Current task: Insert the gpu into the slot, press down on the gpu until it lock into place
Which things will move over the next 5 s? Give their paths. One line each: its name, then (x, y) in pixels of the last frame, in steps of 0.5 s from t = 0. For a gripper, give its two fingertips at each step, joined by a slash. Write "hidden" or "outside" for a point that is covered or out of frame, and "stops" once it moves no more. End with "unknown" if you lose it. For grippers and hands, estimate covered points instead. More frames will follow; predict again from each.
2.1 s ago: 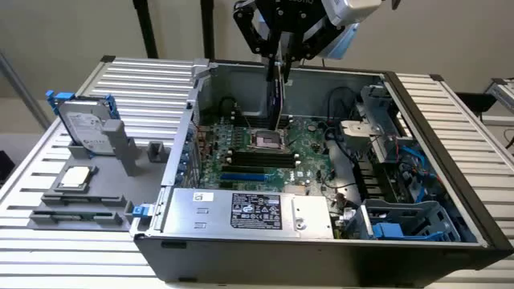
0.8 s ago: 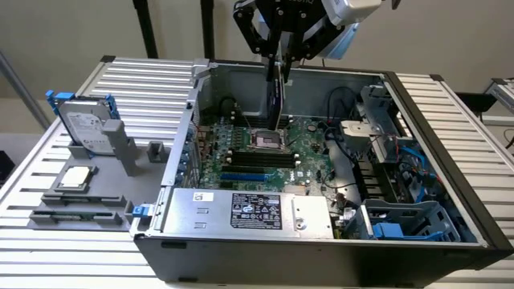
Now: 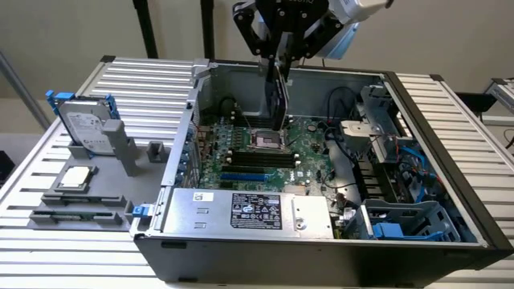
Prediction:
gripper: (280, 76)/(269, 76) (279, 76)/(268, 77) (278, 77)/(268, 78) (277, 78)/(268, 79) (276, 78)/(267, 80) (276, 79)/(267, 82) (275, 80)/(267, 83) (275, 81)/(267, 84) stops

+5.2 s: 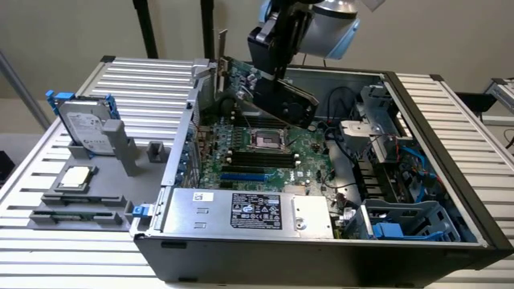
graphics card: (267, 91) (267, 91) (267, 91) (267, 92) (267, 93) (269, 94) (269, 95) (267, 96) (263, 101) (260, 107) (258, 114)
gripper: (273, 83)/(268, 88) (272, 83)/(268, 89) (272, 84)/(269, 89) (272, 84)/(270, 90) (272, 85)/(271, 91) (274, 85)/(274, 91) (276, 85)/(276, 91) (274, 86)/(275, 92) (269, 90)/(269, 96) (266, 97)/(267, 104) (265, 104)/(266, 111)

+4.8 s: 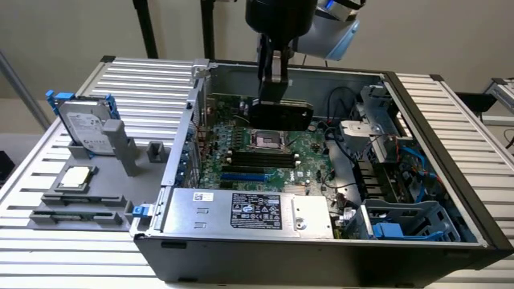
graphics card: (259, 112) (257, 118) (256, 123) (254, 128) (253, 132) (252, 136) (251, 140) (250, 144) (249, 147) (248, 149) (246, 150)
gripper: (266, 101)/(266, 108) (265, 107)/(265, 114) (264, 113)/(264, 120) (263, 118)/(264, 125) (262, 122)/(263, 129) (261, 126)/(262, 133) (260, 130)/(261, 137) (260, 134)/(261, 141) (260, 137)/(260, 144) stops

